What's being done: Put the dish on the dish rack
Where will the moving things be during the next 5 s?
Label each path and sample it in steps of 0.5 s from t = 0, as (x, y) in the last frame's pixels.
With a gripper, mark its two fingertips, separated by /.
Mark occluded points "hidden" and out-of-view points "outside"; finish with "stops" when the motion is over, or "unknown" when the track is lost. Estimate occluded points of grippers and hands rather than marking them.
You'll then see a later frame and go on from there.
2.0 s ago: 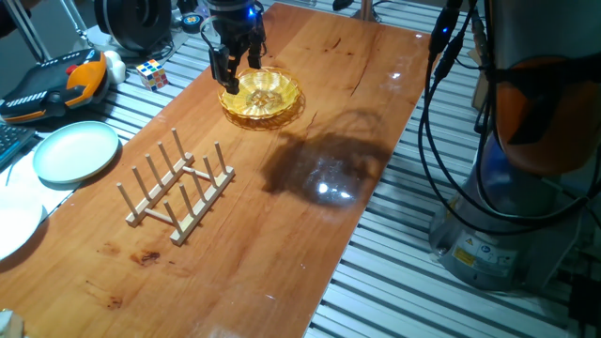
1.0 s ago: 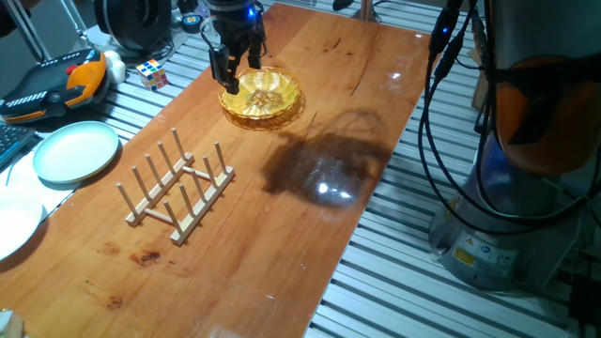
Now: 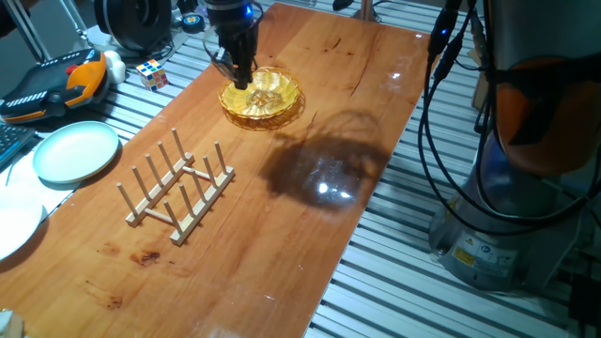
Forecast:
gripper: (241, 87)/(247, 80) (244, 84)/(244, 84) (241, 87)/(241, 87) (238, 91)/(238, 91) (235, 94)/(235, 94) (236, 98)/(236, 98) (237, 102)/(237, 102) (237, 104)/(237, 103) stops

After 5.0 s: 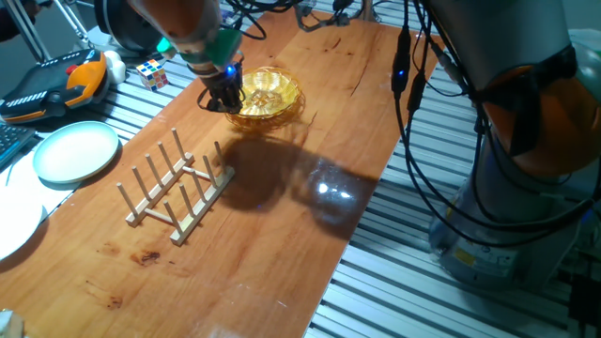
gripper: (236, 108)/(236, 108) (235, 114)/(239, 107) (235, 121)/(245, 104) (235, 123)/(245, 106) (237, 123)/(245, 107) (238, 121)/(245, 109) (240, 120)/(247, 109) (243, 116)/(245, 114) (241, 111)/(243, 108) (237, 99)/(238, 97) (235, 89)/(237, 87)

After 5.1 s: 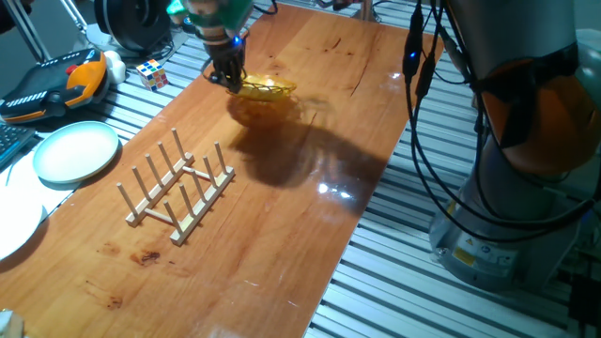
yellow woven dish: (260, 88) (257, 91) (254, 94) (254, 94) (252, 95) (246, 99) (240, 102) (237, 102) (237, 101) (238, 101) (232, 101)
gripper: (235, 88)/(236, 86) (231, 86)/(233, 84) (230, 90)/(232, 88) (230, 90)/(231, 89) (230, 90)/(231, 89) (222, 90)/(224, 89) (210, 94)/(212, 93) stops

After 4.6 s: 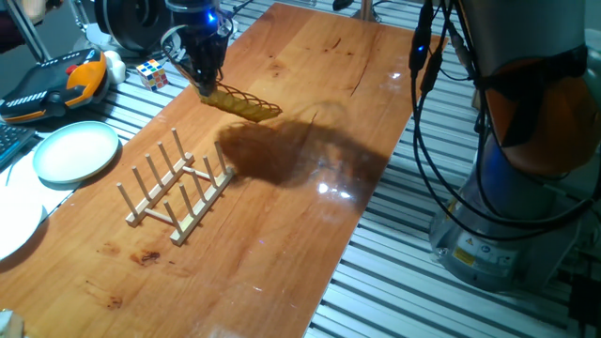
yellow woven dish: (238, 101) (231, 101) (223, 99) (218, 97) (219, 98) (220, 98) (220, 97) (220, 97) (211, 94) (193, 87) (180, 89)
gripper: (208, 92)/(209, 90) (205, 91)/(207, 90) (191, 88)/(193, 87) (188, 86)/(190, 85) (187, 83)/(189, 82) (187, 81)/(190, 80) (187, 81)/(190, 80) (187, 81)/(189, 80) (175, 73)/(178, 73) (160, 68)/(163, 67) (151, 66)/(153, 65)

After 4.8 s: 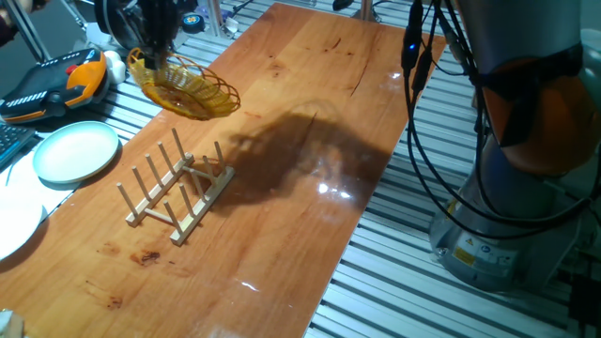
yellow woven dish: (184, 85) (173, 93) (162, 101) (163, 108) (170, 110) (174, 110) (176, 111) stops
gripper: (155, 66)/(157, 65) (146, 67)/(148, 66) (133, 75)/(136, 75) (134, 83)/(136, 83) (141, 84)/(144, 84) (148, 83)/(150, 84) (150, 84)/(152, 84) stops

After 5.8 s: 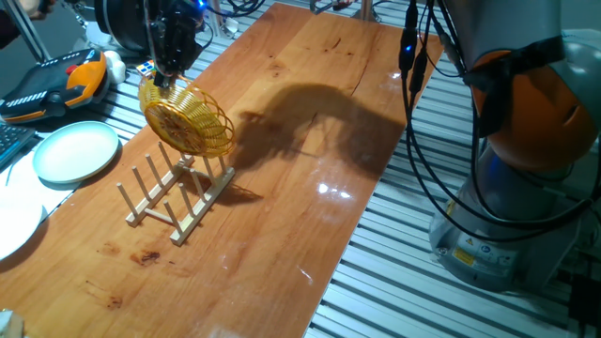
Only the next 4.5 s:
yellow woven dish: (186, 115) (188, 116) (188, 116) (187, 118) (187, 119) (187, 119) (189, 118) (191, 120) (195, 124) (199, 128)
gripper: (162, 85)/(165, 86) (165, 86)/(167, 87) (165, 87)/(167, 87) (161, 85)/(170, 88) (156, 82)/(176, 88) (159, 82)/(179, 88) (164, 81)/(183, 86) (171, 81)/(189, 85) (172, 82)/(191, 86) (174, 81)/(194, 84)

